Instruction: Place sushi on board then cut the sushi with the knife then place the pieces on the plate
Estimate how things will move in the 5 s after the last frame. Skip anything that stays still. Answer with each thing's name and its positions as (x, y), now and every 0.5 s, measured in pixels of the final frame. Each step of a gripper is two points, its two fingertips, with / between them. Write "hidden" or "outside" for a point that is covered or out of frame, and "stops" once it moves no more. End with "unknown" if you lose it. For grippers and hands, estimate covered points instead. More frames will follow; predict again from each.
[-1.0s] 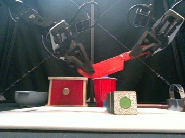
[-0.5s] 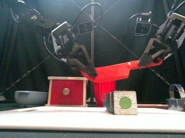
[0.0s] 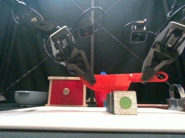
red plastic knife: (120, 81) (121, 82) (122, 90) (123, 98) (120, 99) (121, 87) (123, 77) (124, 80) (124, 88) (124, 94) (125, 99)
robot's left gripper: (88, 74)/(88, 71) (88, 76)/(88, 73) (88, 82)/(88, 80) (88, 89)/(88, 88) (88, 91)/(88, 90) (91, 75)/(91, 73) (89, 68)/(88, 64) (88, 71)/(87, 67) (87, 75)/(87, 71) (84, 89)/(84, 87) (87, 89)/(87, 86)
robot's right gripper: (148, 73)/(147, 74) (149, 74)/(148, 75) (151, 81)/(151, 83) (151, 92)/(150, 93) (143, 94)/(142, 94) (141, 77)/(140, 78) (148, 67)/(147, 68) (150, 70)/(150, 72) (152, 75)/(151, 76) (155, 90)/(154, 91) (153, 92)/(152, 93)

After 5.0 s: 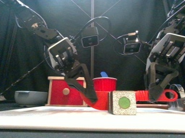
red plastic knife: (125, 99) (124, 99) (125, 92) (127, 75) (127, 77) (127, 79) (128, 84) (128, 90) (128, 94) (127, 89) (127, 72)
robot's left gripper: (87, 89)/(87, 86) (88, 89)/(88, 87) (91, 77)/(91, 74) (90, 63)/(89, 58) (88, 67)/(87, 62) (88, 70)/(87, 65) (87, 74)/(86, 69) (84, 86)/(83, 82) (81, 87)/(80, 83) (81, 83)/(80, 77) (87, 62)/(85, 56)
robot's right gripper: (153, 92)/(152, 93) (149, 93)/(149, 93) (148, 80)/(147, 81) (153, 65)/(152, 66) (156, 69)/(155, 71) (157, 72)/(156, 74) (158, 74)/(157, 75) (163, 87)/(161, 88) (168, 86)/(167, 87) (168, 82)/(167, 83) (157, 62)/(156, 64)

